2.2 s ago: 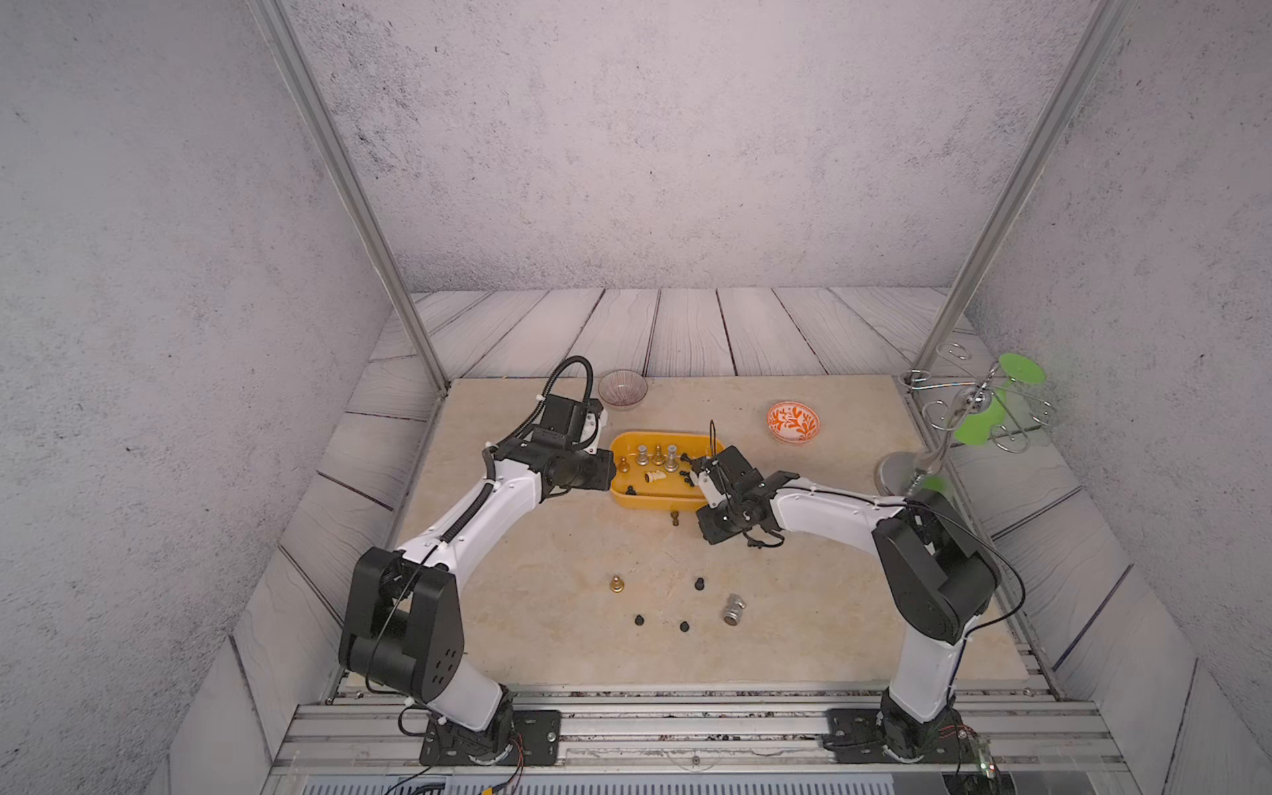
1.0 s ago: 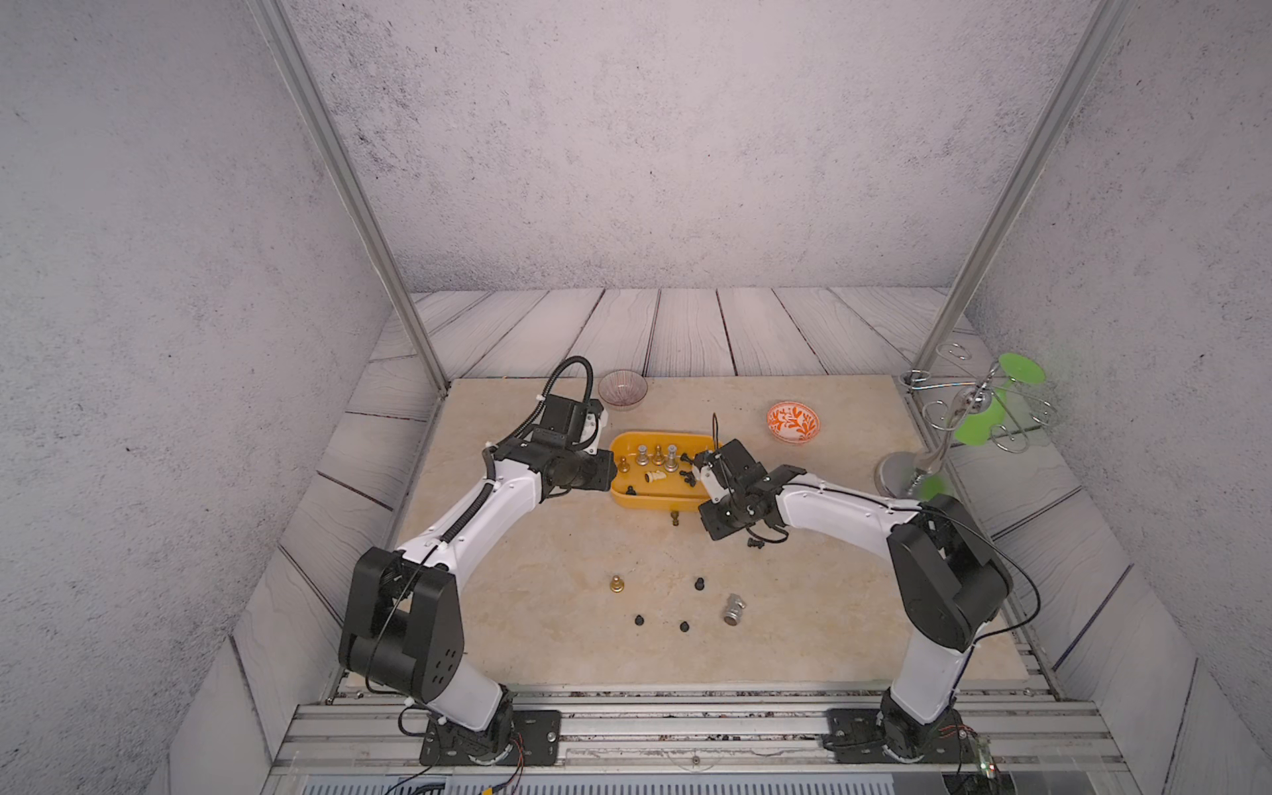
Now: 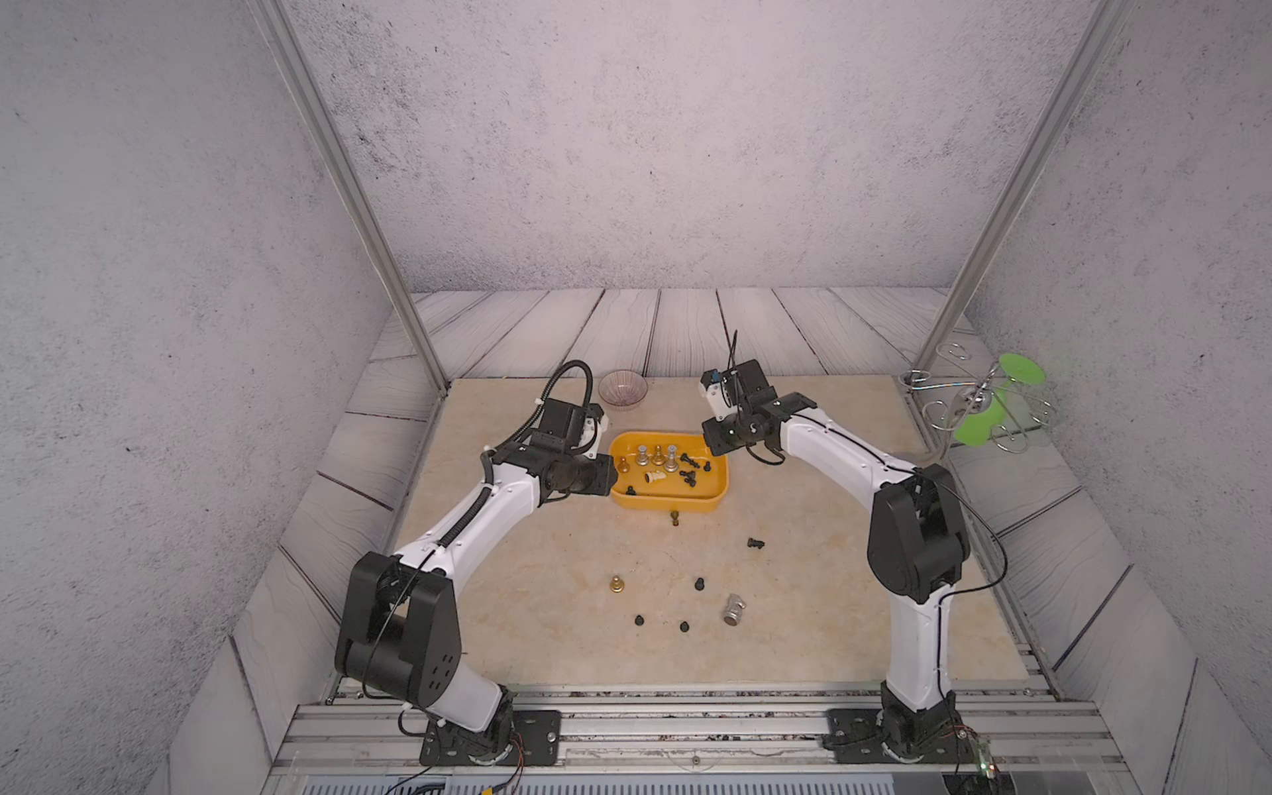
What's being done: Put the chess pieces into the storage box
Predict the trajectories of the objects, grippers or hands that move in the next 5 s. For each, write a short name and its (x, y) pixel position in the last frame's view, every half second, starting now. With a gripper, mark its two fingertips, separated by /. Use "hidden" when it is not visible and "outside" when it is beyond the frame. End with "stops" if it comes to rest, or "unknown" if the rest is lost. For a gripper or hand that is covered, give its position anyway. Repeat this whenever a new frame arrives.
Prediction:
robot's left gripper: (600, 476)/(616, 477) (602, 477)/(618, 479) (602, 478)/(618, 479) (604, 479)/(619, 480) (610, 486)/(625, 487) (616, 533)/(632, 537) (607, 573)/(624, 579) (608, 578)/(624, 584) (614, 579)/(622, 582) (622, 564)/(629, 567) (649, 474)/(656, 477)
robot's right gripper: (706, 439)/(710, 437) (703, 445)/(709, 443) (701, 439)/(710, 436) (702, 444)/(712, 440) (718, 470)/(728, 467) (745, 512)/(756, 508) (747, 521)/(759, 518) (747, 520)/(758, 517) (747, 521)/(758, 518) (752, 517)/(763, 514) (755, 512)/(768, 509)

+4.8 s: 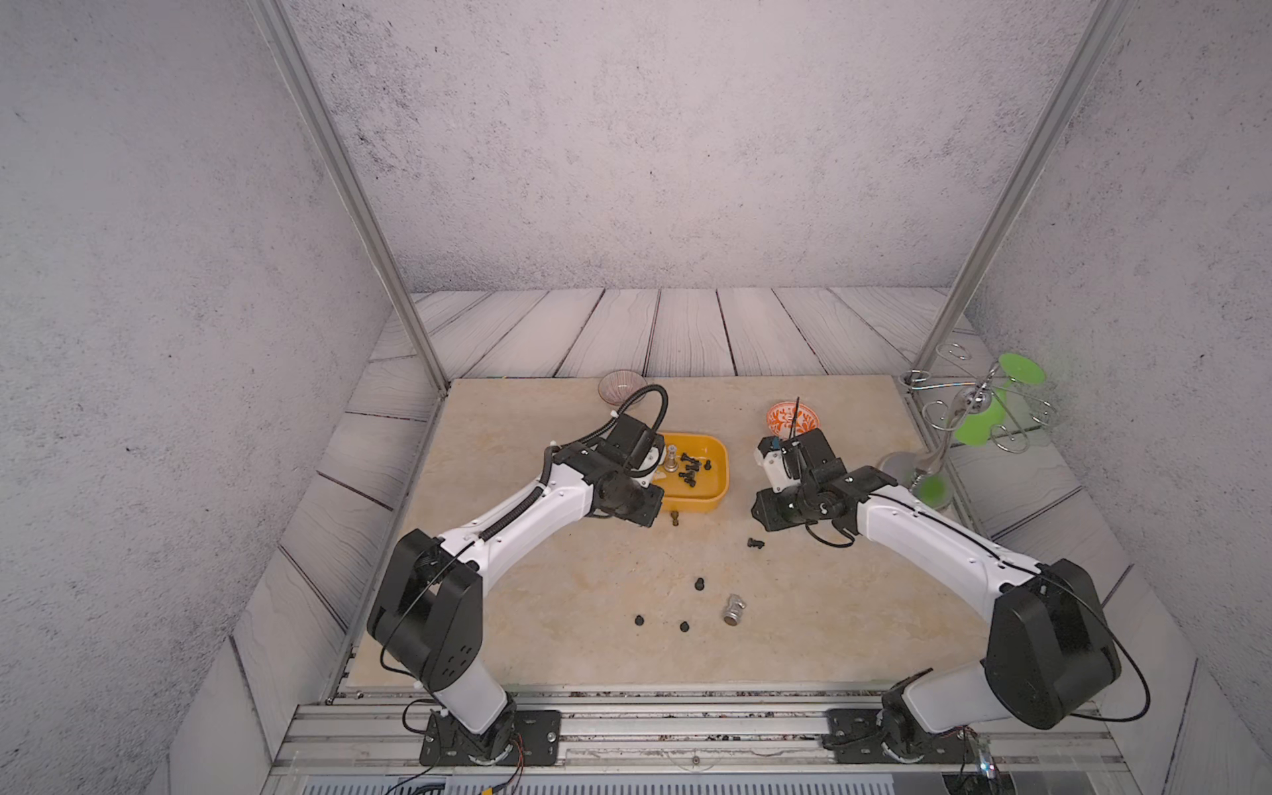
robot's left gripper: (644, 509)/(651, 512) (637, 463)/(644, 465) (633, 453)/(639, 455) (631, 451)/(642, 455) (626, 445)/(640, 449) (610, 428)/(626, 431) (598, 449)/(615, 451) (596, 457)/(612, 459) stops
robot's right gripper: (754, 513)/(766, 510) (757, 515)/(769, 512) (756, 509)/(768, 507) (754, 506)/(767, 503) (756, 508)/(769, 505) (759, 520)/(773, 517) (731, 548)/(746, 541) (695, 572)/(709, 561) (694, 582)/(707, 572) stops

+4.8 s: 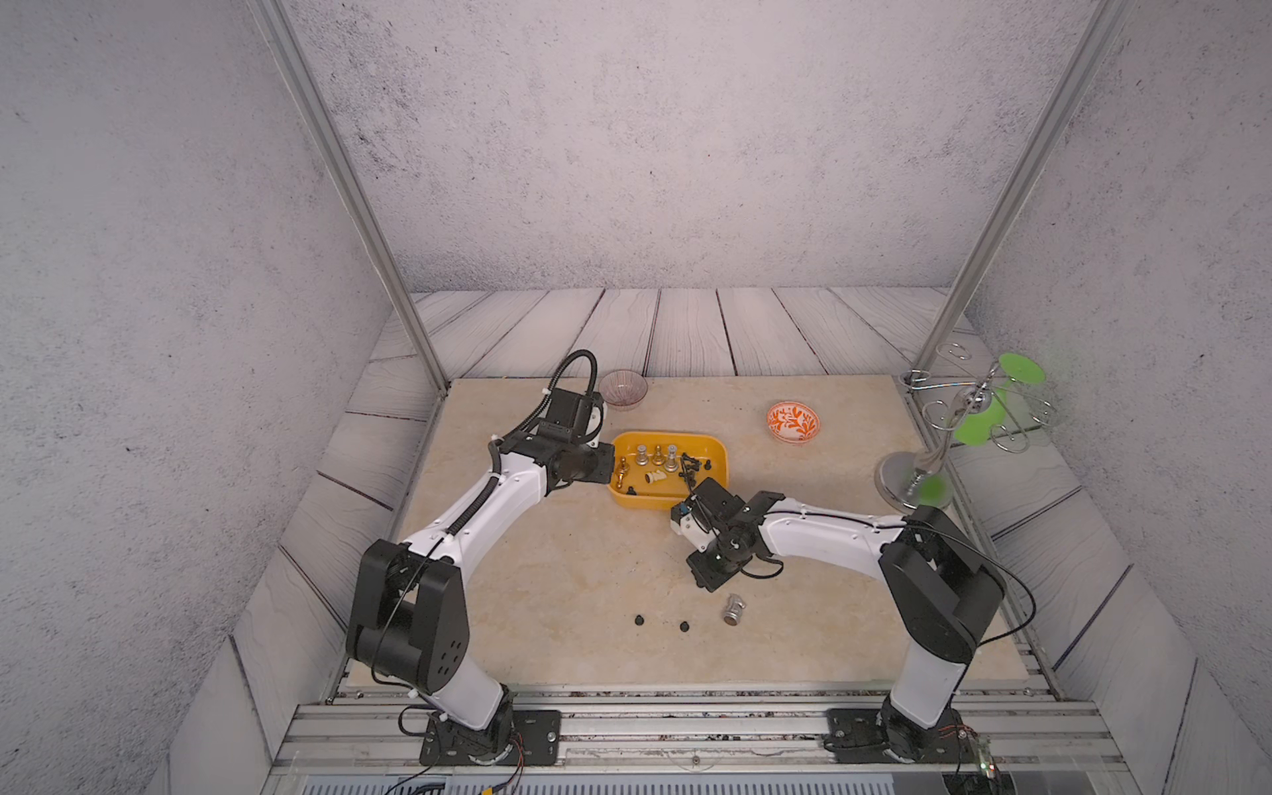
black chess piece: (700, 582) (706, 533) hidden hidden hidden (712, 469) stops
robot's left gripper: (594, 462)/(611, 464) (594, 461)/(610, 463) (598, 462)/(615, 464) (599, 468)/(615, 469) (598, 471)/(614, 472) (597, 473)/(613, 475) (593, 493)/(610, 497) (617, 541)/(634, 549) (621, 581)/(638, 591) (626, 602)/(643, 613) (630, 611)/(644, 621)
robot's right gripper: (698, 581)/(703, 577) (704, 530)/(708, 528) (707, 433)/(712, 431) (702, 444)/(706, 442) (697, 445)/(704, 442) (699, 450)/(710, 446) (719, 455)/(732, 451) (739, 511)/(752, 507) (743, 523)/(756, 519) stops

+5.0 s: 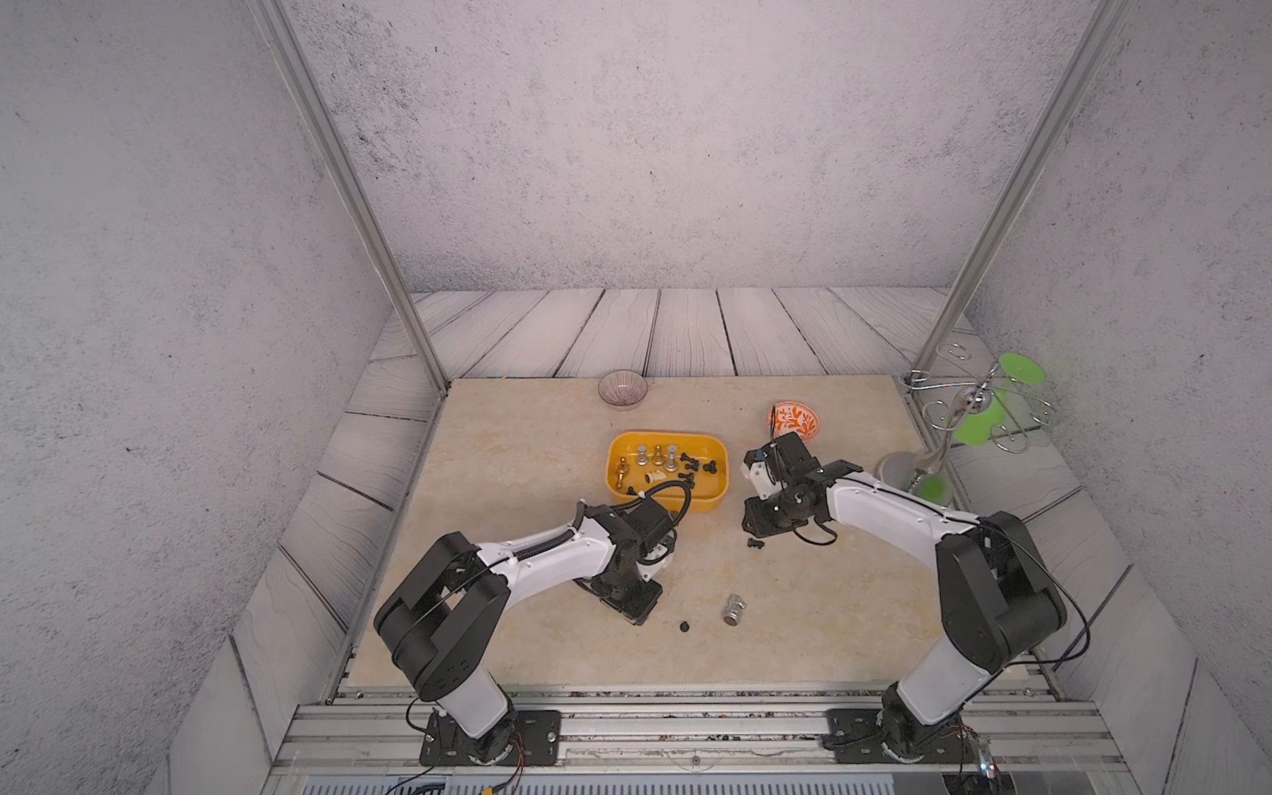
black chess pawn: (638, 620) hidden hidden hidden hidden hidden hidden (640, 469) stops
robot's left gripper: (630, 611)/(644, 621) (635, 616)/(642, 621) (643, 602)/(647, 605) (646, 525)/(651, 527) (643, 471)/(648, 473) (639, 466)/(644, 467) (633, 455)/(647, 458) (621, 452)/(636, 455) (592, 469)/(608, 470) (588, 472)/(604, 473) (585, 477)/(602, 479)
robot's right gripper: (745, 527)/(758, 524) (745, 527)/(759, 524) (750, 526)/(763, 523) (758, 528)/(772, 525) (762, 533)/(775, 531) (762, 536)/(775, 533) (762, 533)/(776, 530) (751, 536)/(765, 532) (708, 578)/(720, 569) (689, 613)/(699, 601) (682, 626)/(691, 614)

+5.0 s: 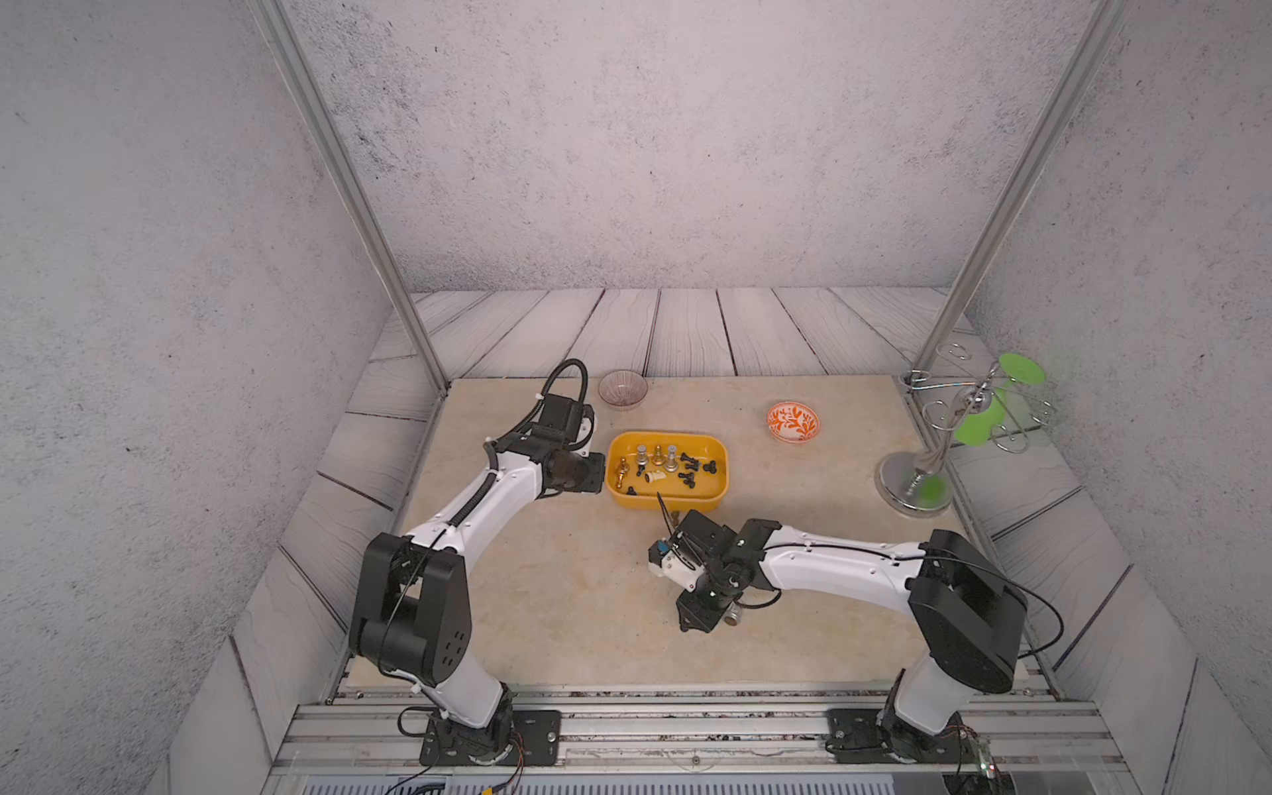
black chess pawn: (684, 626) (684, 626) (684, 626) (684, 626) (683, 609) (680, 558) hidden hidden hidden (662, 463) (662, 463)
robot's left gripper: (585, 477)/(602, 478) (583, 484)/(600, 485) (582, 490)/(599, 491) (582, 488)/(599, 490) (583, 487)/(599, 489) (588, 466)/(604, 467) (594, 452)/(610, 453) (598, 466)/(613, 466) (599, 475)/(615, 475) (624, 492)/(640, 494) (649, 516)/(664, 522)
robot's right gripper: (683, 625)/(692, 614) (681, 629)/(689, 620) (679, 625)/(684, 620) (681, 625)/(686, 620) (683, 625)/(687, 621) (680, 563)/(682, 560) (663, 449)/(666, 447) (658, 452)/(662, 450) (653, 449)/(661, 445) (676, 445)/(687, 440) (736, 469)/(749, 466)

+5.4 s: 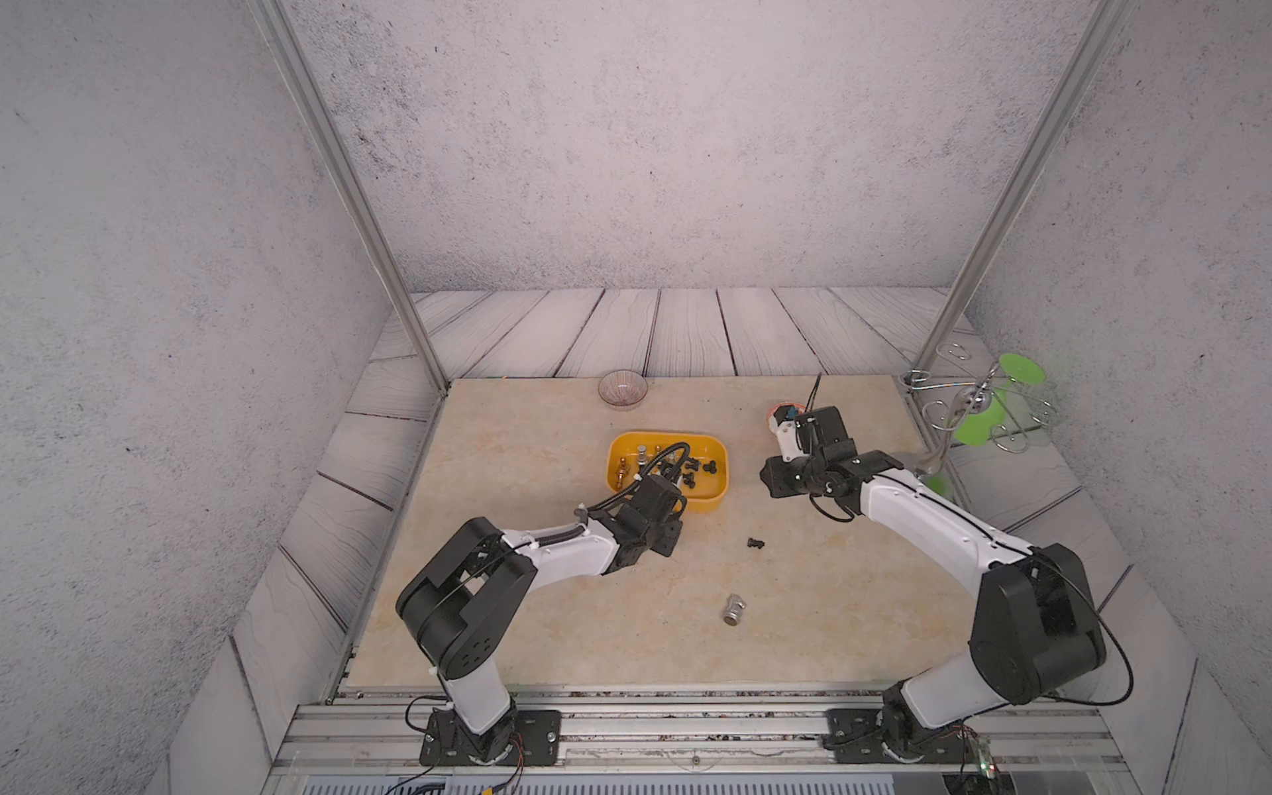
robot's left gripper: (655, 516)/(671, 523) (660, 513)/(675, 520) (664, 514)/(678, 520) (671, 509)/(686, 515) (673, 512)/(685, 516) (671, 517)/(678, 520) (660, 479)/(668, 482) (639, 445)/(646, 447) (633, 451)/(640, 453) (626, 443)/(639, 445) (623, 440)/(637, 442)
robot's right gripper: (762, 475)/(776, 474) (777, 481)/(791, 480) (781, 480)/(795, 479) (783, 480)/(797, 479) (784, 481)/(798, 480) (784, 483)/(798, 482) (789, 493)/(804, 492) stops

